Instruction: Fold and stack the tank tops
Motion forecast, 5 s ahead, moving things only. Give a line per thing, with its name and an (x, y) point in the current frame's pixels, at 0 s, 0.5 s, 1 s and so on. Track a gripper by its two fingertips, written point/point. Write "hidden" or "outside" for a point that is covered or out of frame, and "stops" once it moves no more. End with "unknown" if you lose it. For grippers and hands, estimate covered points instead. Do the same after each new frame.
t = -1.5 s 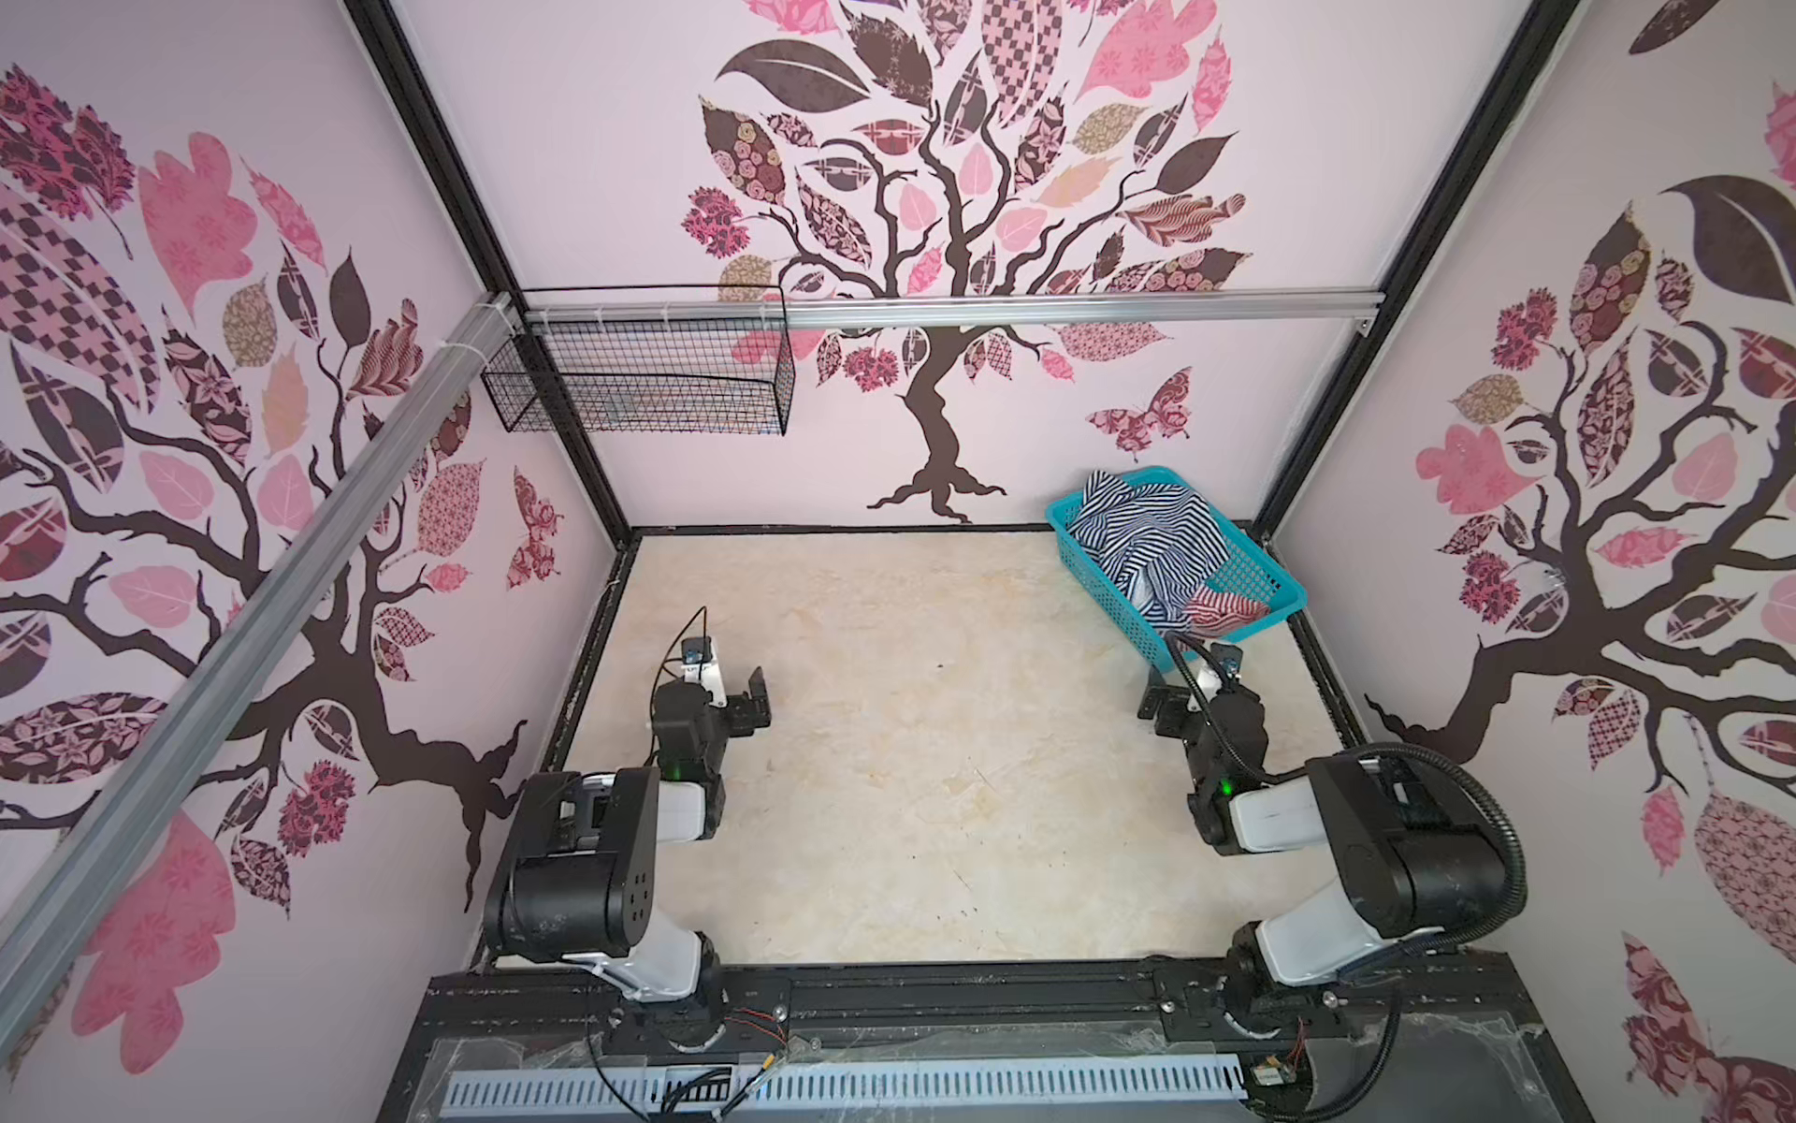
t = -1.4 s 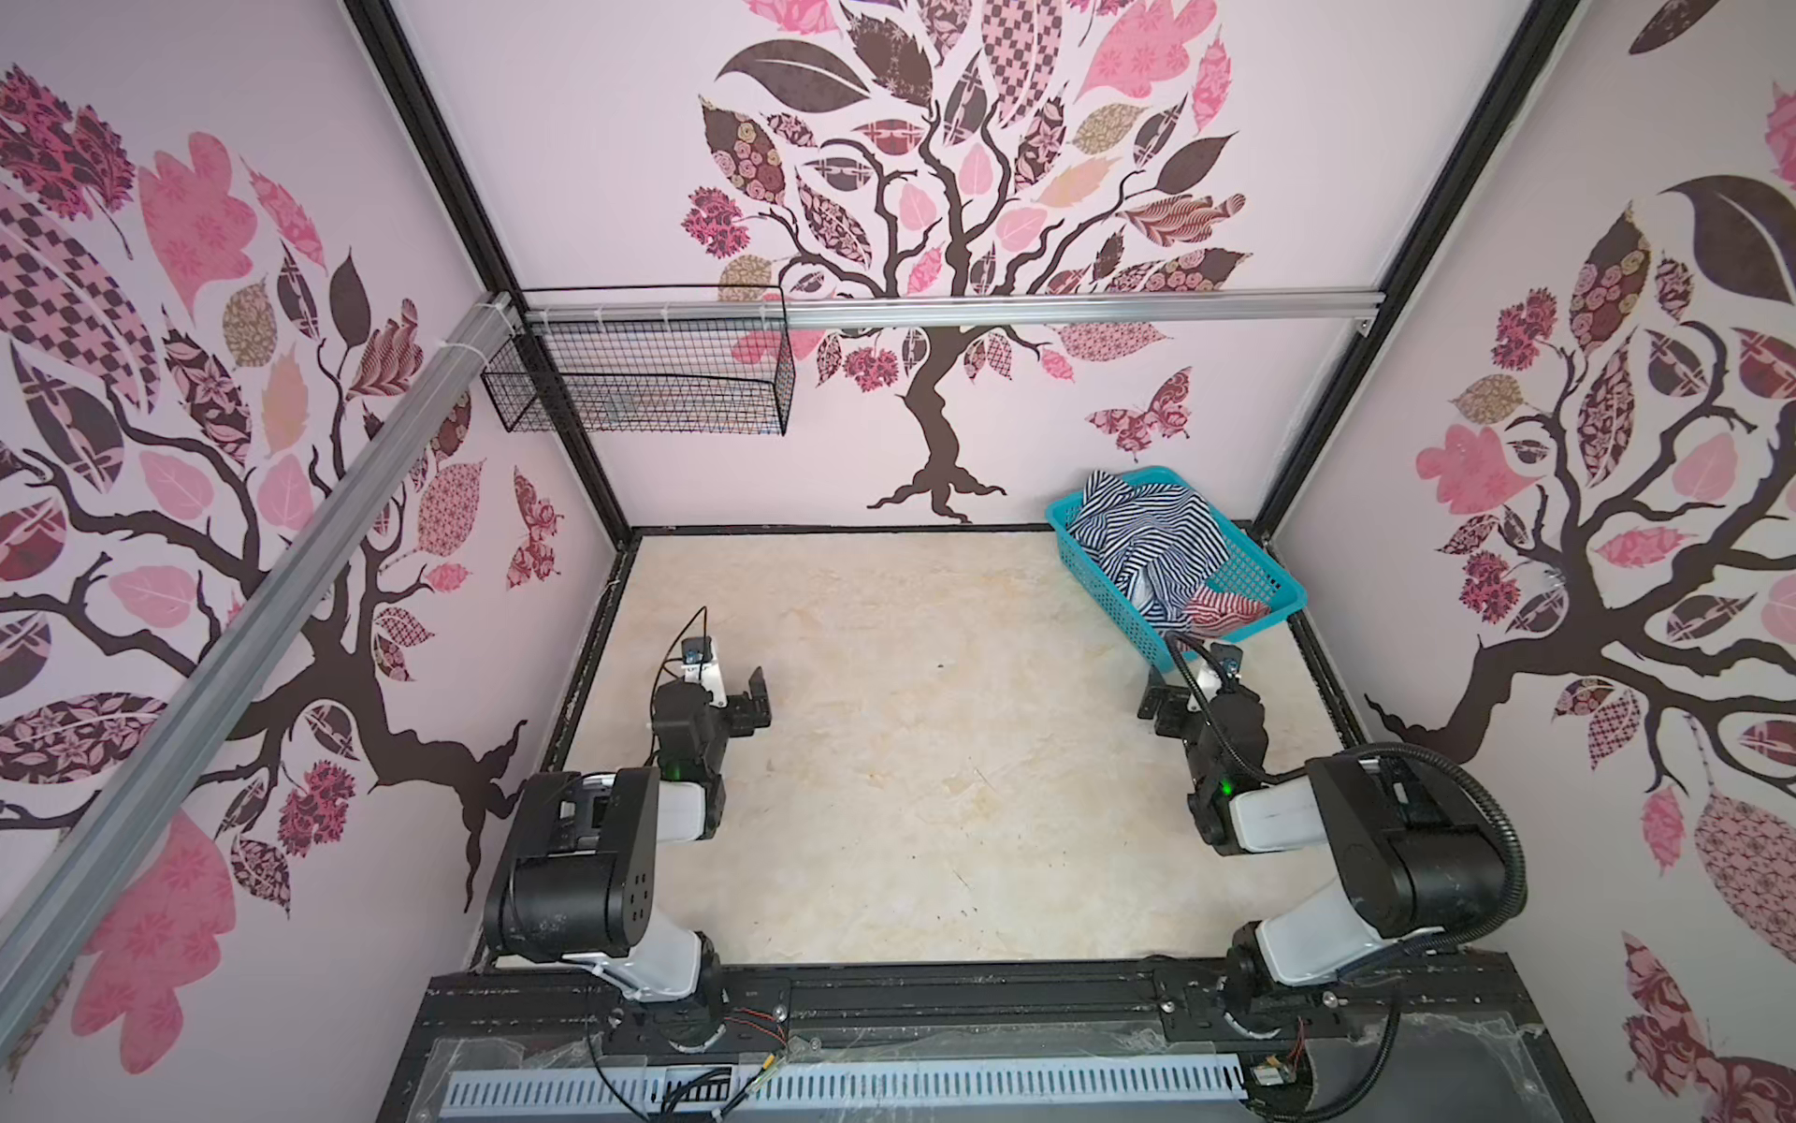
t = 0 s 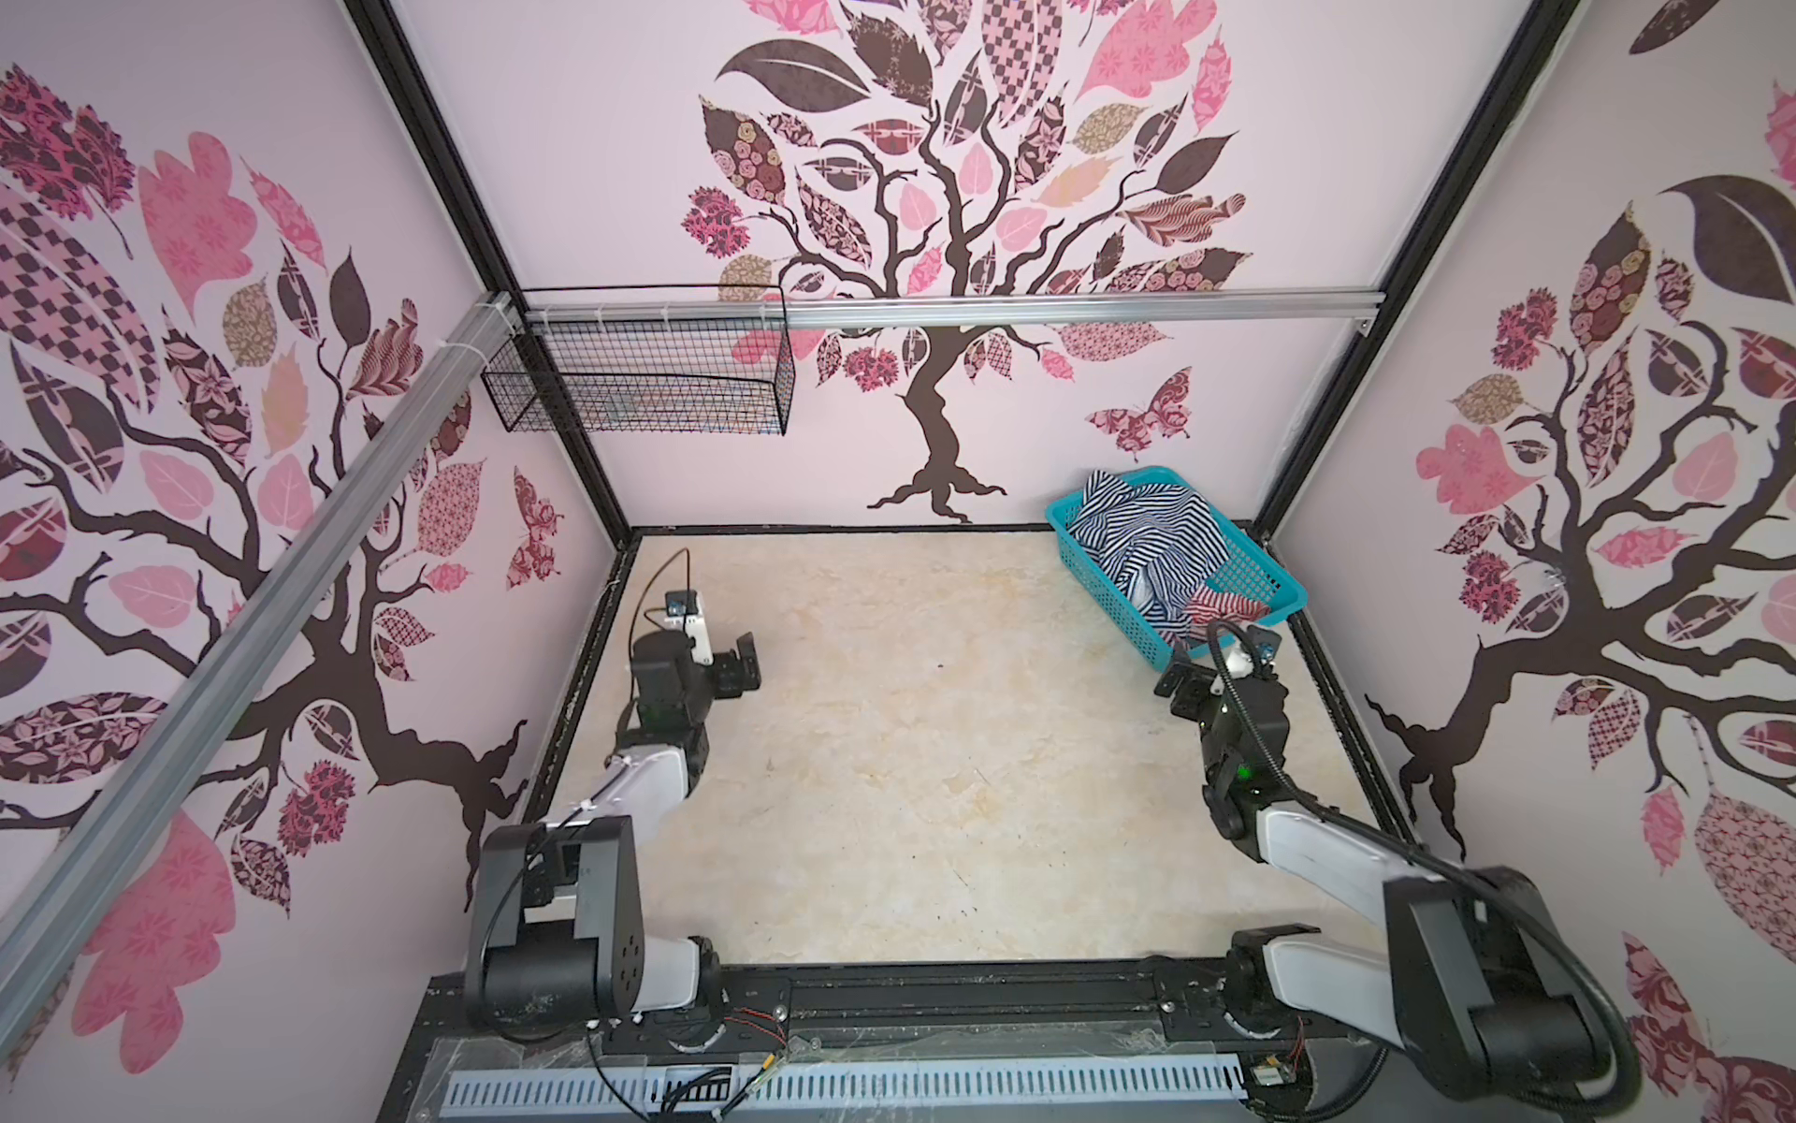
navy and white striped tank top: (1151, 542) (1151, 542) (1151, 542) (1151, 542) (1151, 542) (1148, 539) (1148, 542) (1145, 540) (1138, 535) (1128, 477) (953, 674)
left gripper: (746, 634)/(746, 651) (766, 651)/(766, 664) (785, 668)/(785, 677) (791, 672)/(791, 681) (794, 674)/(794, 682) (800, 671)/(800, 679) (803, 671)/(803, 679) (803, 670)/(803, 679) (803, 669)/(803, 677) stops
right gripper: (1176, 646)/(1173, 663) (1171, 620)/(1175, 637) (1166, 595)/(1178, 612) (1163, 590)/(1176, 604) (1162, 590)/(1173, 601) (1156, 545)/(1165, 559) (1142, 604)/(1156, 618) (1148, 571)/(1153, 579) (1148, 507)/(1151, 515) (1159, 331)/(1162, 345) (965, 479)/(968, 490)

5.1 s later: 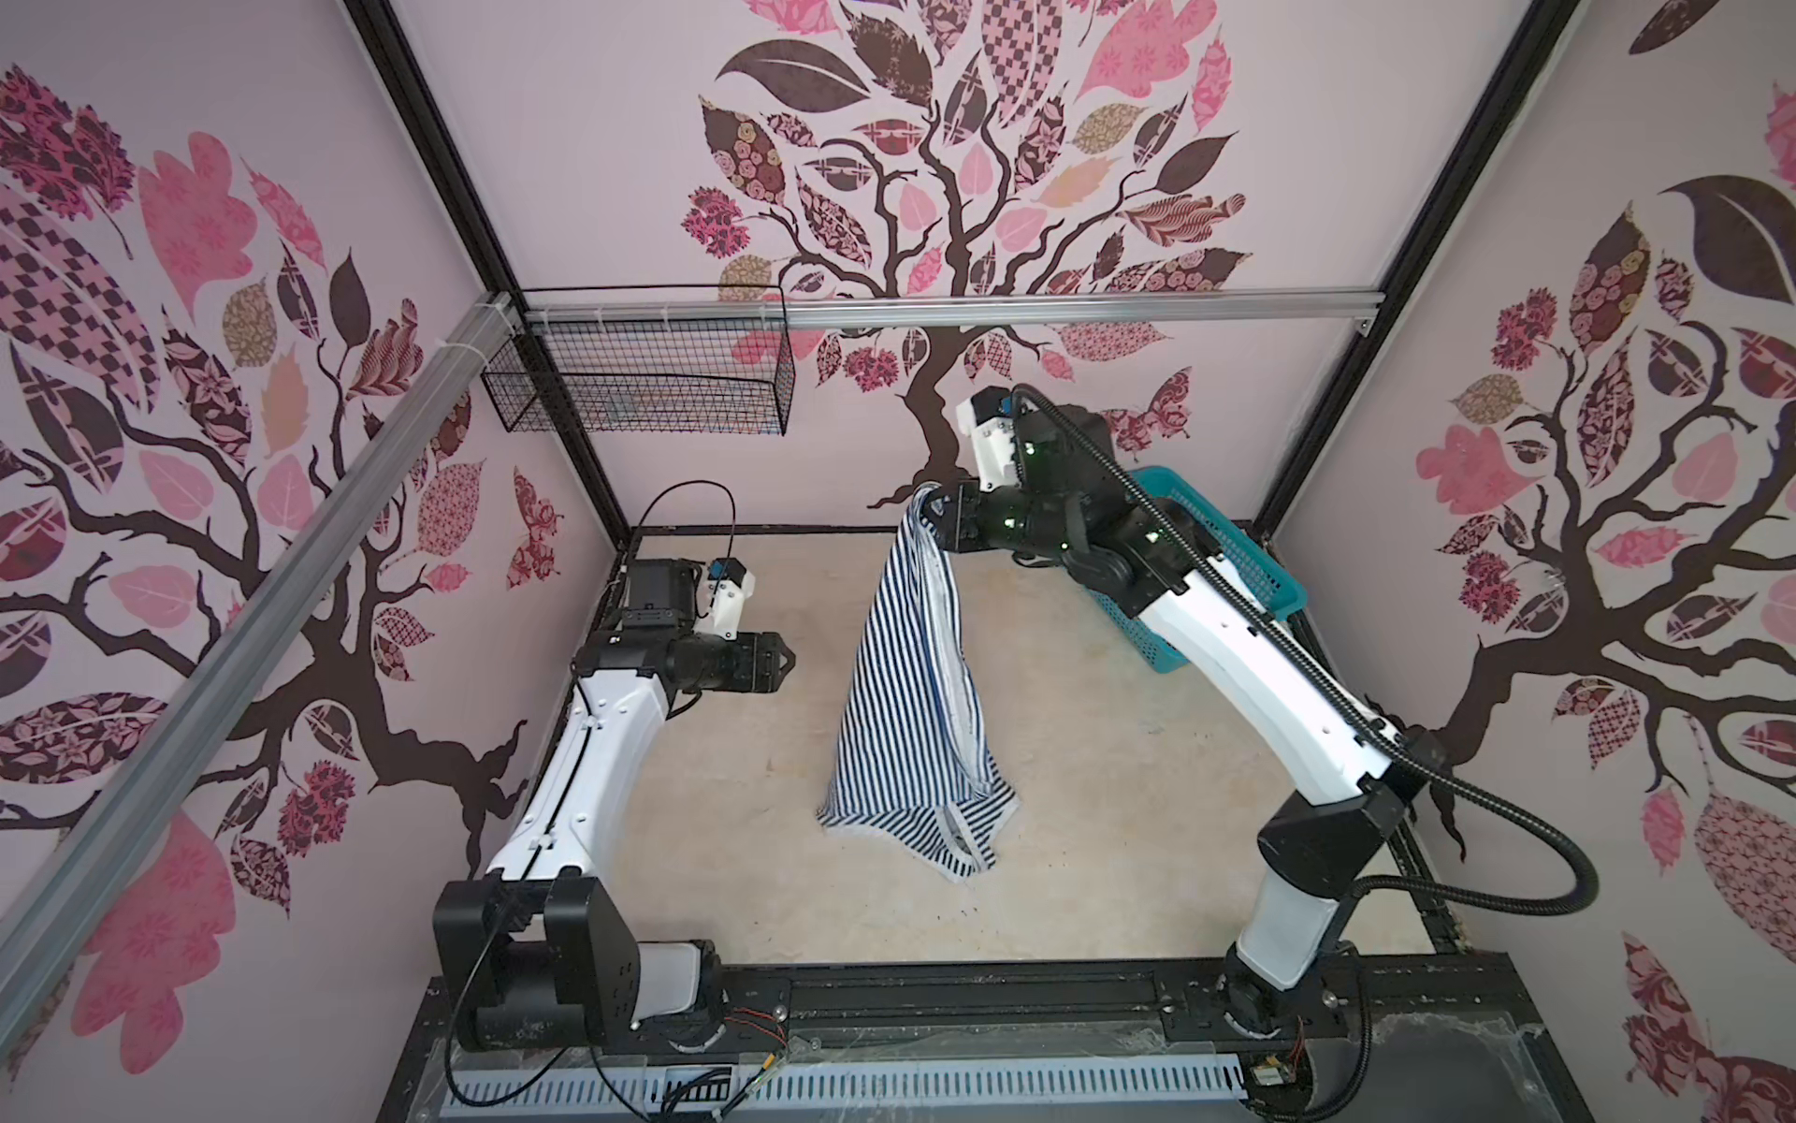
navy and white striped tank top: (918, 713) (906, 672) (895, 632) (929, 669) (958, 699) stops
left gripper: (794, 657)/(794, 665) (815, 670)/(812, 682) (836, 682)/(831, 699) (860, 703)/(851, 721) (882, 723)/(870, 743) (898, 747)/(884, 766) (905, 745)/(891, 763) (894, 736)/(883, 751) (879, 729)/(872, 738) (871, 734)/(863, 745) (862, 741)/(851, 757)
right gripper: (926, 508)/(929, 519) (940, 571)/(941, 583) (954, 634)/(954, 646) (1021, 683)/(1021, 694) (1075, 722)/(1075, 734) (1078, 727)/(1078, 738) (1081, 725)/(1081, 737) (1079, 726)/(1079, 737) (1073, 729)/(1073, 741) (1078, 736)/(1078, 747) (1088, 746)/(1088, 757)

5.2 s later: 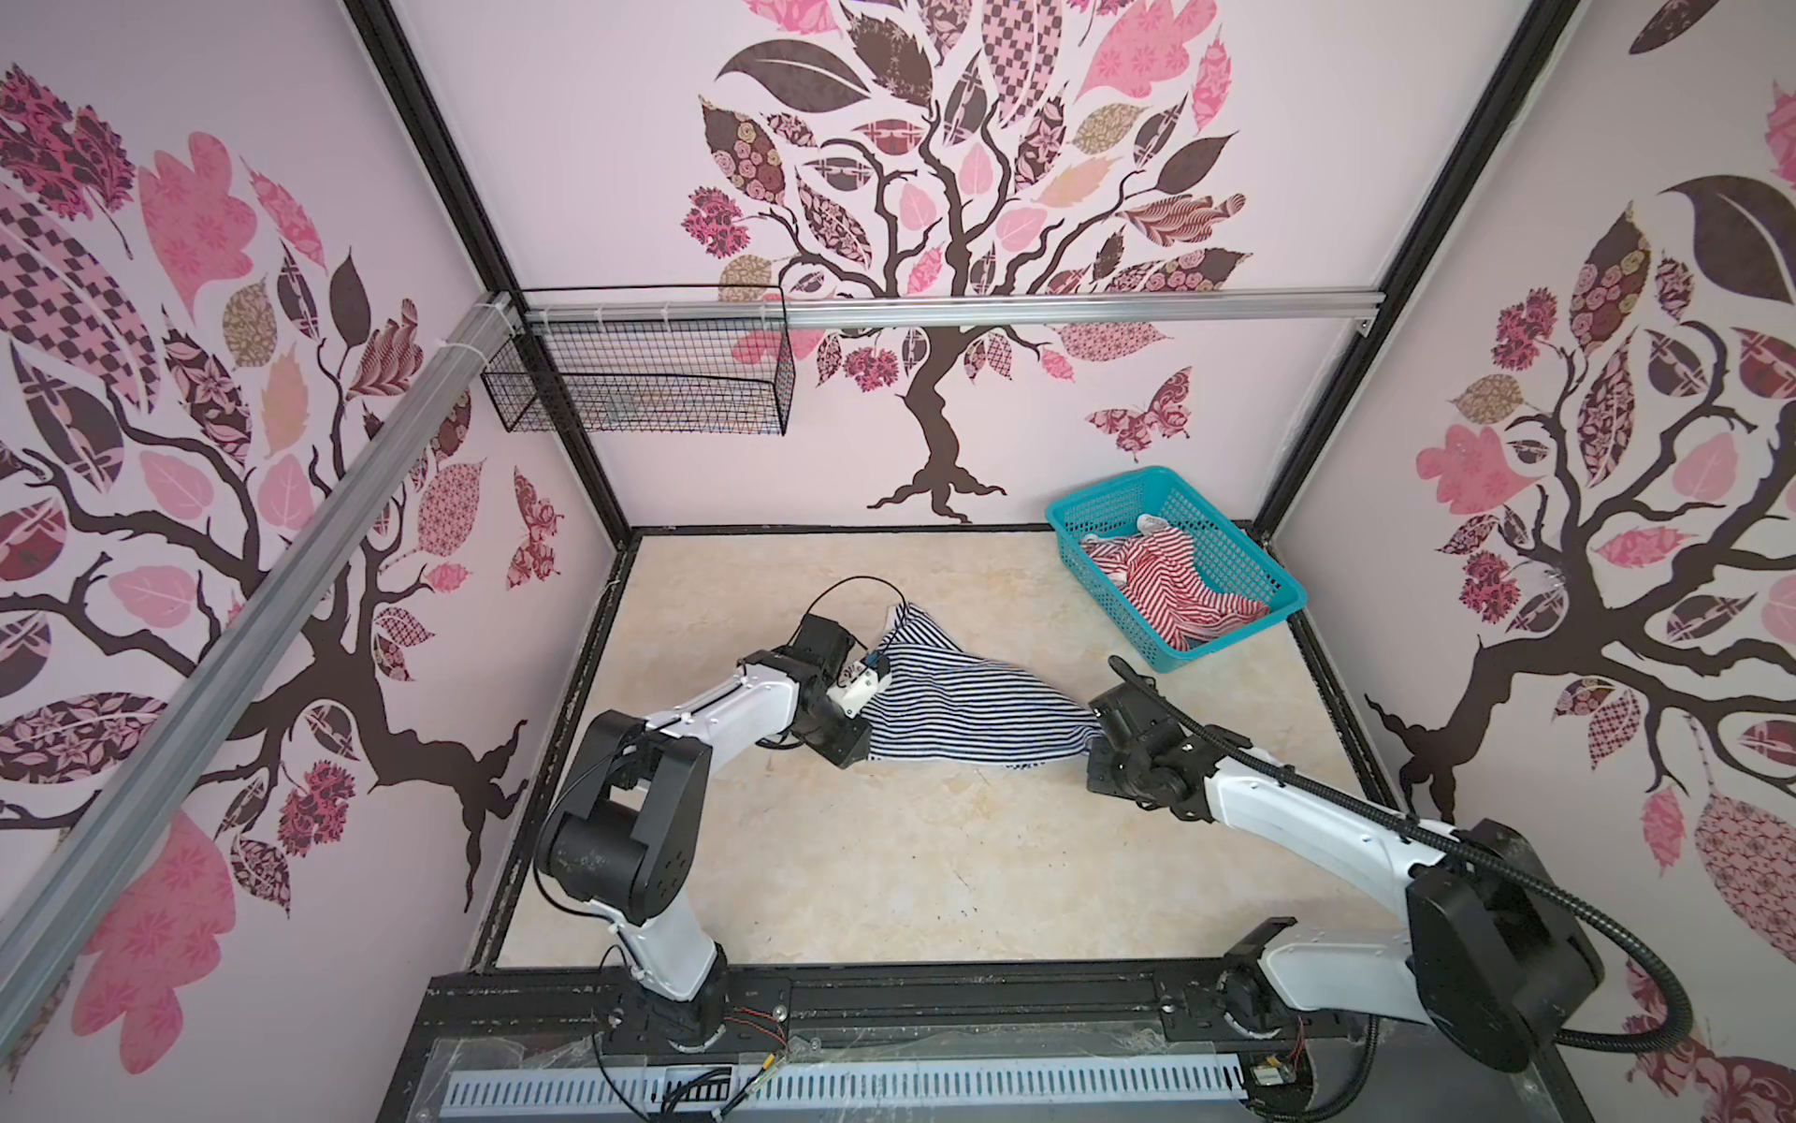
navy and white striped tank top: (960, 699) (960, 699) (960, 699) (960, 699) (936, 706) (917, 716) (906, 728) stops
left gripper: (873, 741)/(862, 758) (877, 739)/(866, 756) (876, 733)/(864, 752) (873, 738)/(867, 747) (836, 723)/(830, 732) (806, 725)/(800, 734) (787, 748)/(781, 757) stops
right gripper: (1092, 750)/(1092, 761) (1094, 752)/(1094, 763) (1094, 752)/(1094, 764) (1094, 752)/(1094, 764) (1084, 749)/(1084, 760) (1078, 756)/(1078, 767) (1071, 777)/(1073, 788) (1067, 783)/(1070, 796) (1052, 775)/(1055, 795) (1033, 780)/(1036, 800) (1051, 786)/(1054, 805)

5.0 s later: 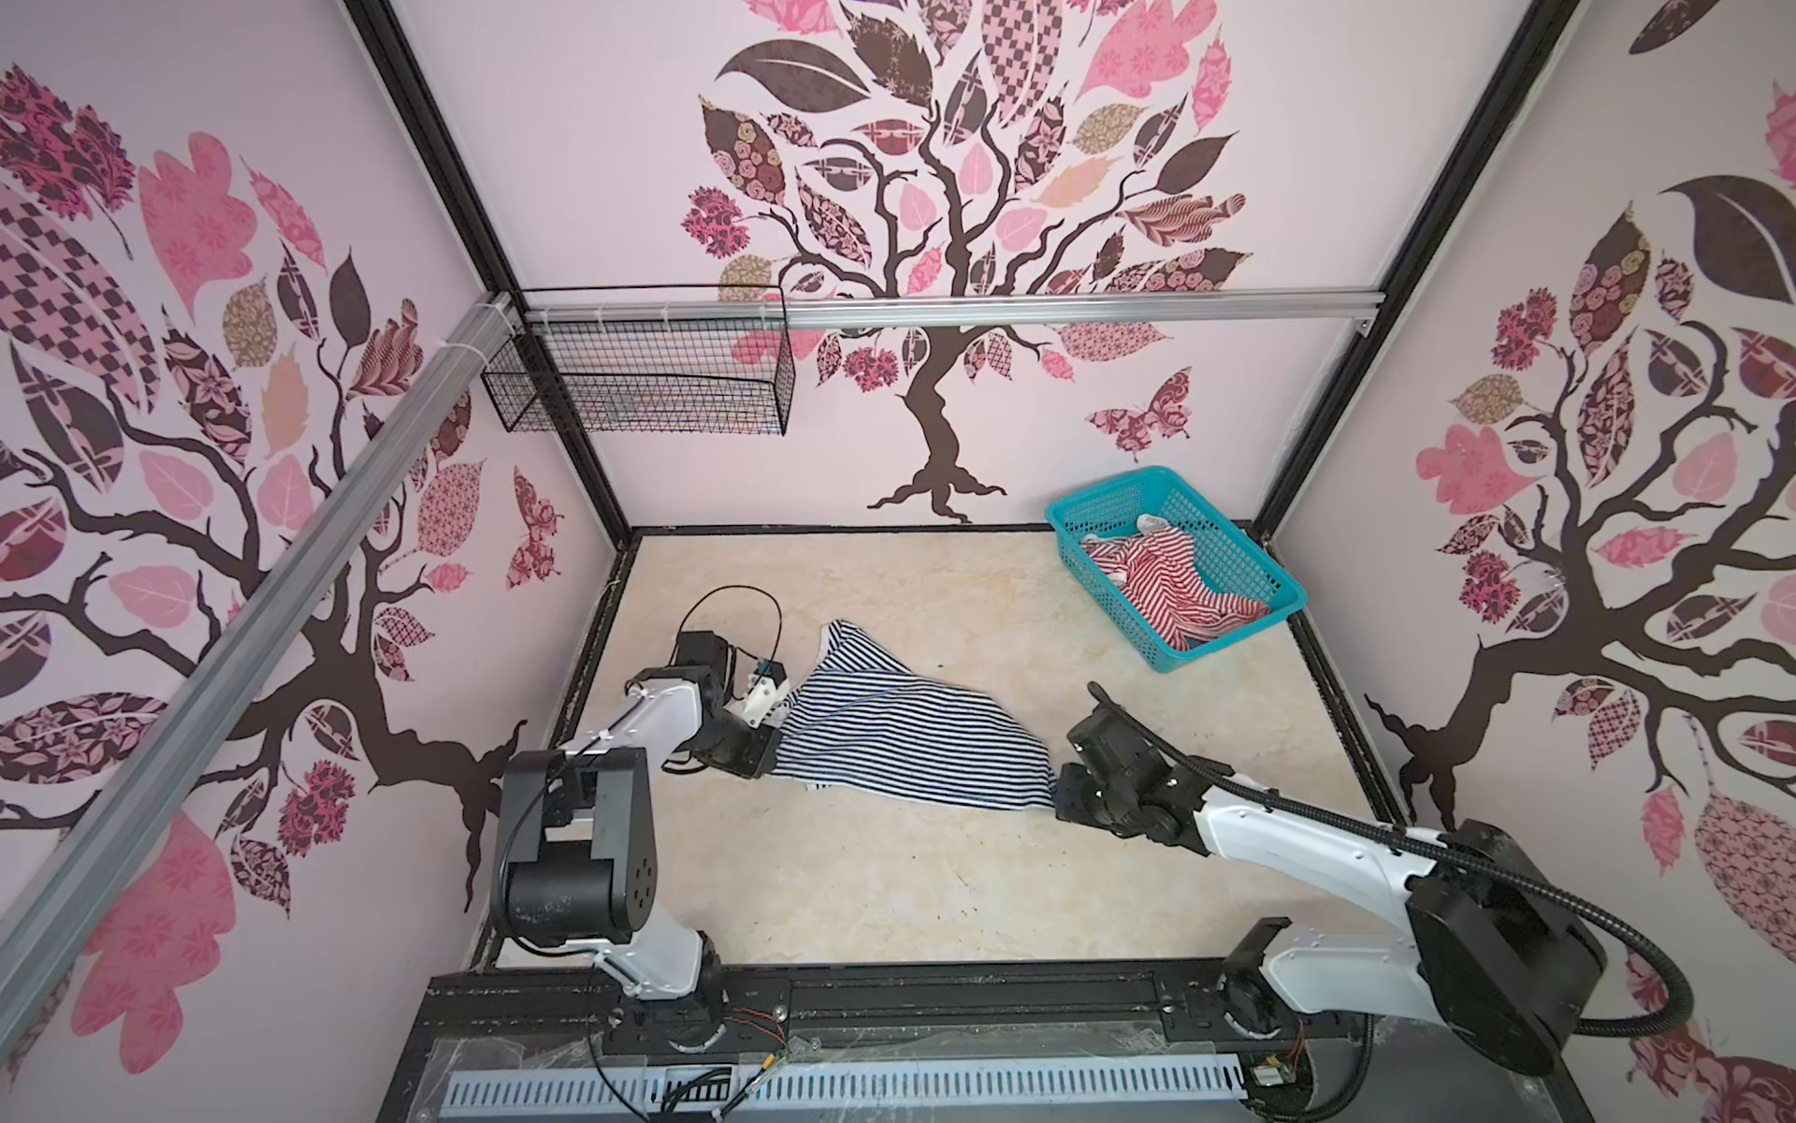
navy and white striped tank top: (901, 730) (901, 730) (901, 730) (901, 730) (901, 730) (886, 725) (895, 658) (918, 659) (939, 673) (929, 583) (918, 493)
left gripper: (777, 758)/(772, 766) (777, 758)/(772, 766) (777, 758)/(772, 766) (777, 758)/(772, 766) (777, 756)/(772, 764) (780, 711)/(774, 720) (751, 556)/(747, 567) (686, 536)/(683, 548) (623, 544)/(620, 558) (665, 498)/(664, 510) (707, 451)/(707, 462)
right gripper: (1052, 786)/(1055, 806) (1057, 791)/(1060, 810) (1044, 790)/(1047, 809) (1032, 793)/(1035, 811) (1028, 799)/(1030, 809) (1029, 744)/(1030, 755) (1075, 585)/(1075, 596) (1167, 538)/(1167, 551) (1247, 520)/(1247, 534) (1181, 484)/(1182, 495) (1114, 447)/(1116, 456)

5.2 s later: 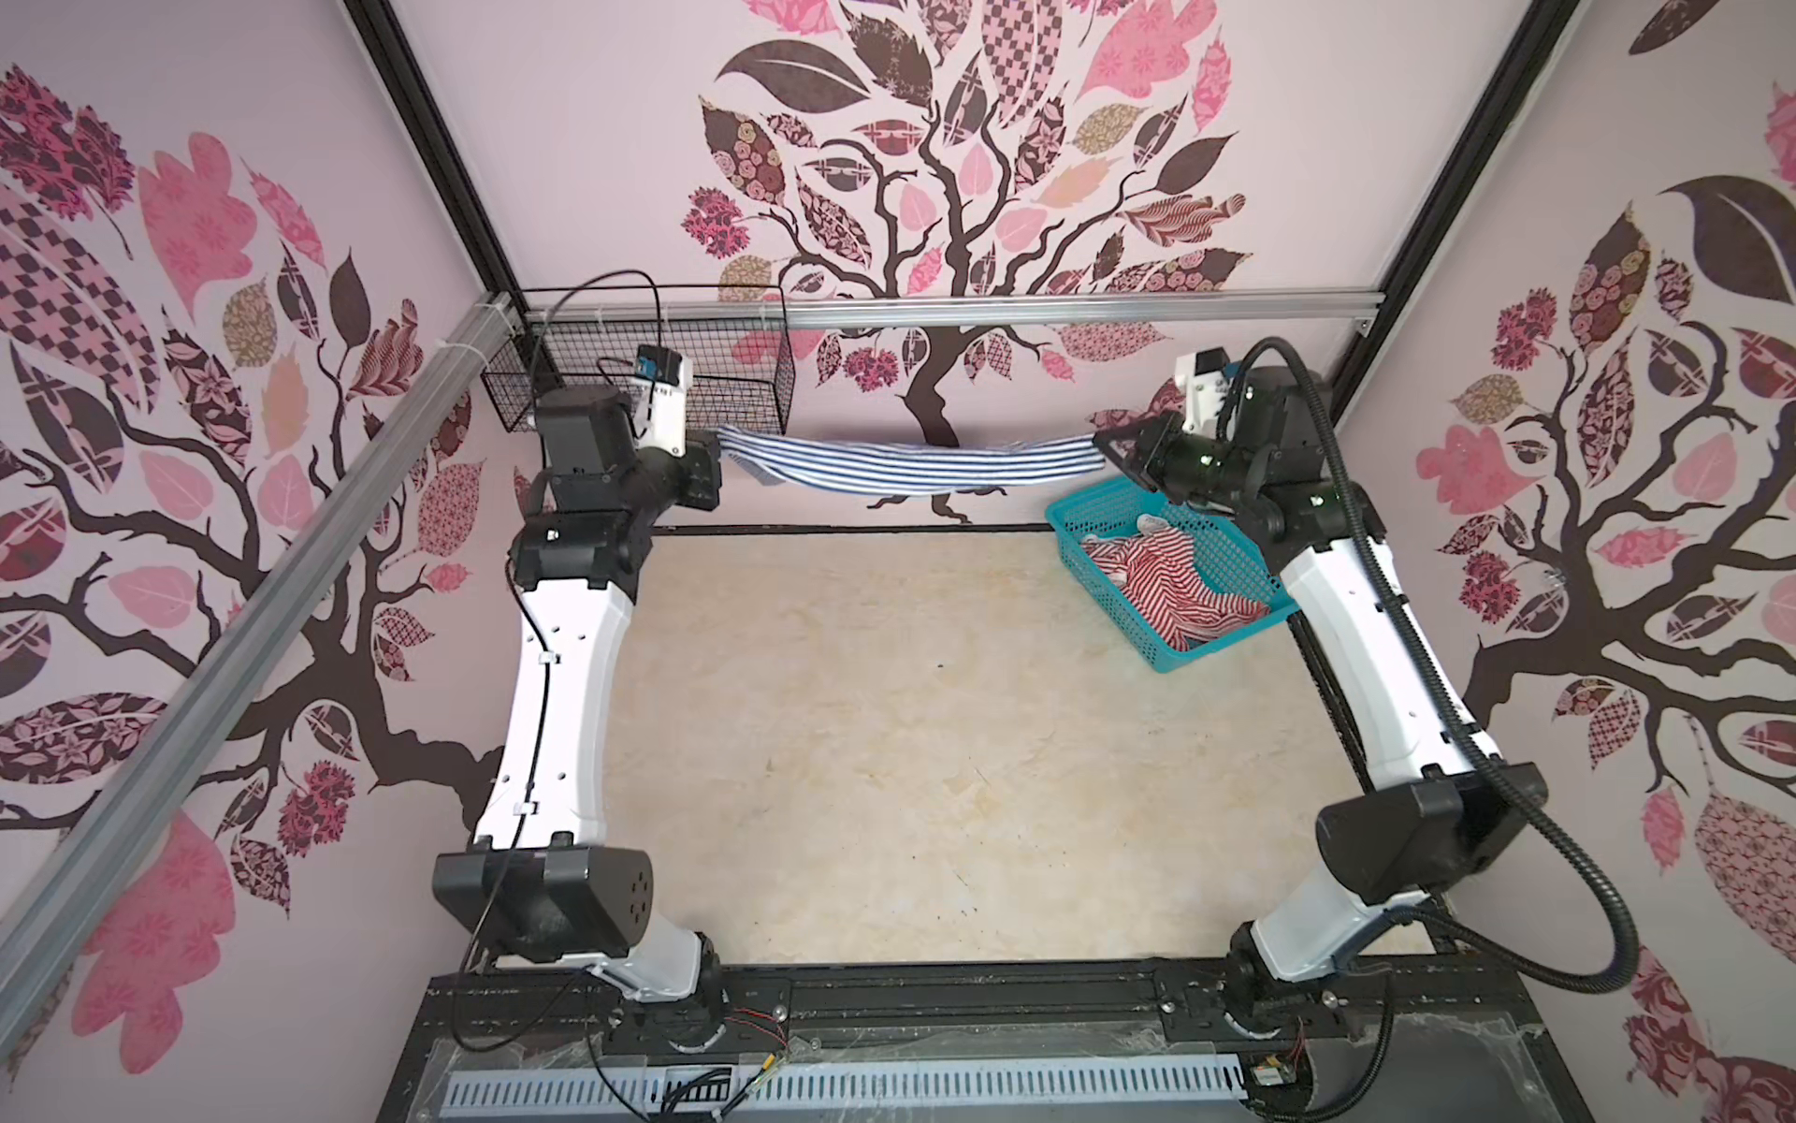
navy and white striped tank top: (915, 463) (928, 637) (938, 683) (940, 700) (942, 704) (928, 719) stops
left gripper: (721, 435)/(721, 446) (770, 693)/(767, 701) (775, 763)/(769, 772) (773, 782)/(767, 791) (767, 776)/(759, 787) (767, 775)/(750, 792) (779, 760)/(762, 779) (794, 775)/(778, 793) (792, 788)/(775, 803) (825, 713)/(808, 729) (866, 637)/(850, 653)
right gripper: (1092, 435)/(1094, 444) (1083, 704)/(1085, 713) (1093, 765)/(1096, 774) (1099, 799)/(1102, 807) (1109, 819)/(1112, 829) (1097, 825)/(1100, 839) (1056, 842)/(1062, 855) (1035, 844)/(1044, 855) (1064, 845)/(1072, 858) (1037, 828)/(1046, 843) (1022, 842)/(1031, 856)

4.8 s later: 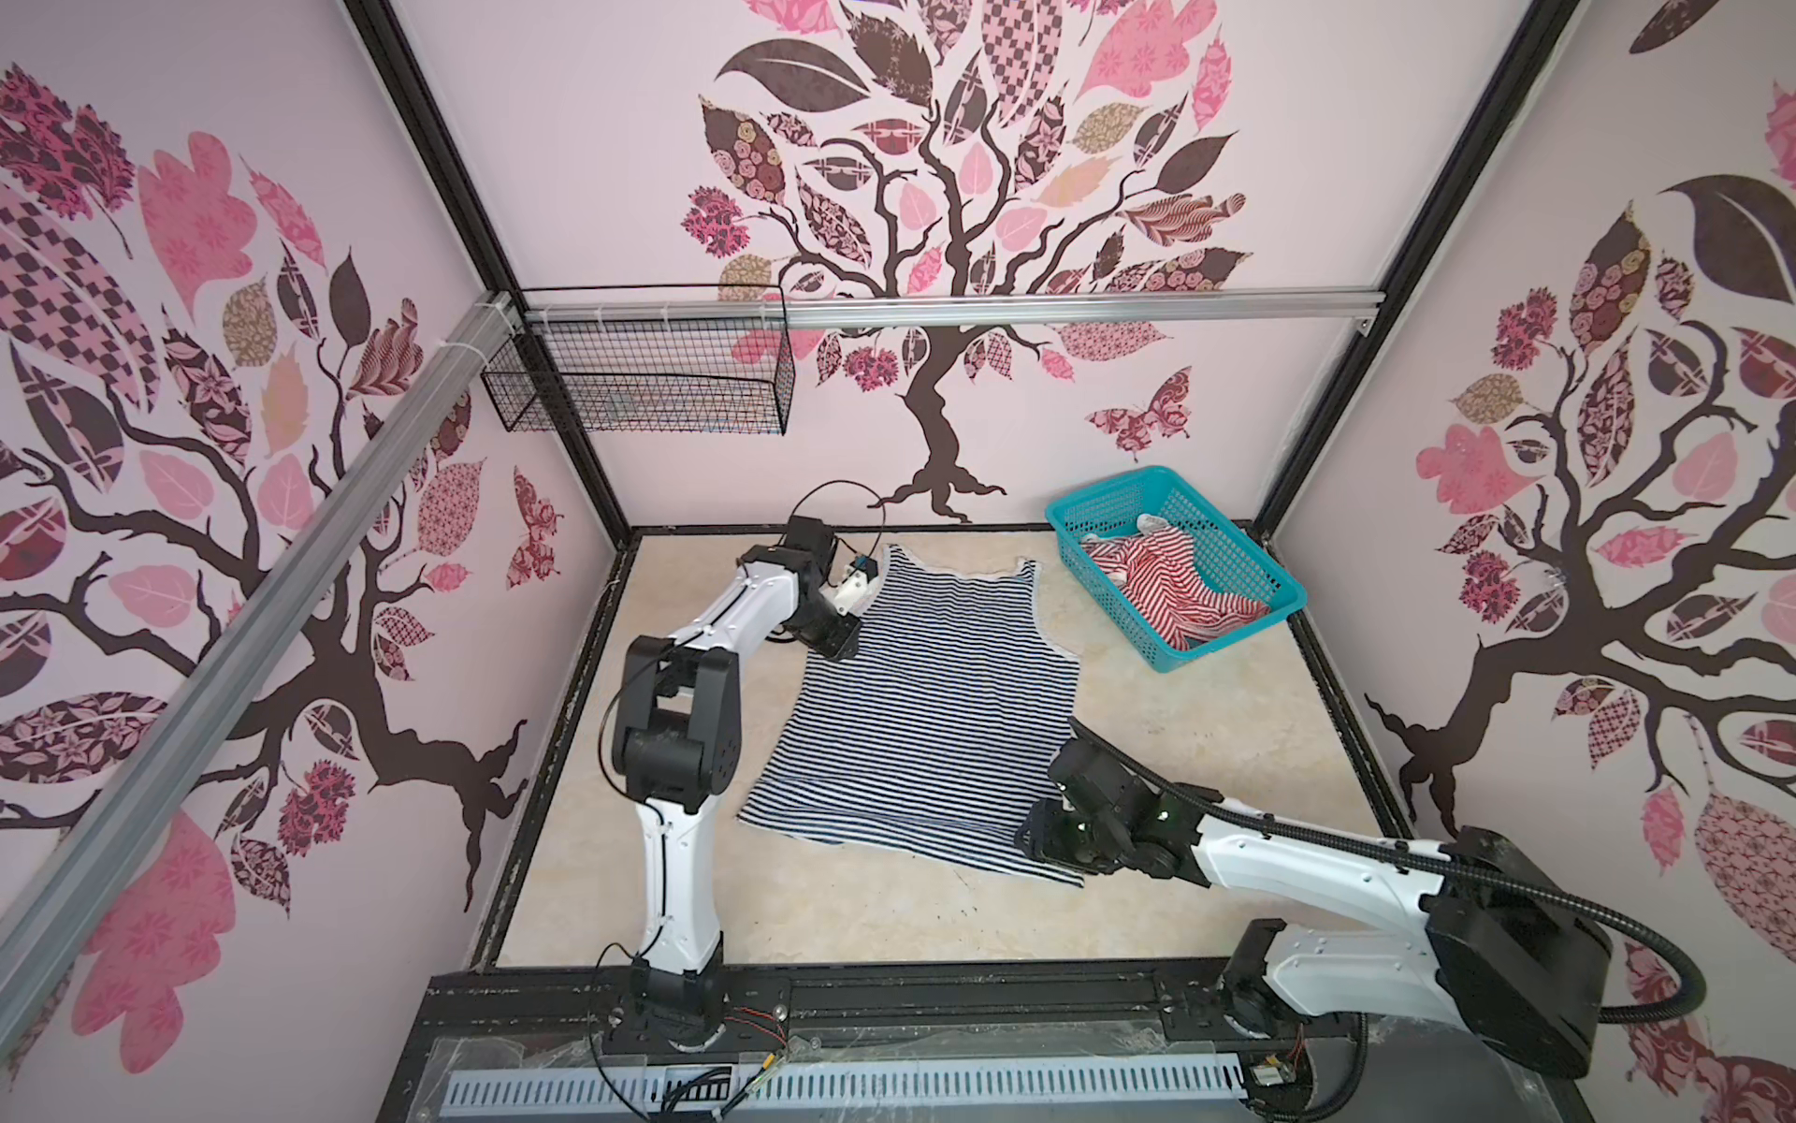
navy and white striped tank top: (932, 724) (923, 726) (901, 724) (870, 750) (881, 761) (881, 761) (895, 750) (909, 744) (909, 744) (918, 723) (926, 702)
left gripper: (859, 640)/(842, 657) (876, 633)/(861, 648) (862, 637)/(848, 651) (797, 693)/(783, 707) (800, 696)/(783, 713) (828, 651)/(814, 665) (836, 654)/(822, 668) (856, 657)/(842, 671) (858, 643)/(844, 657) (852, 639)/(838, 653) (840, 644)/(825, 658)
right gripper: (1019, 839)/(1027, 853) (1027, 846)/(1036, 859) (1038, 837)/(1047, 848) (1024, 744)/(1033, 755) (1027, 671)/(1036, 685) (1002, 764)/(1010, 775) (1030, 707)/(1038, 719) (1024, 640)/(1033, 651) (1008, 715)/(1016, 726) (1014, 695)/(1023, 706) (1023, 670)/(1031, 682)

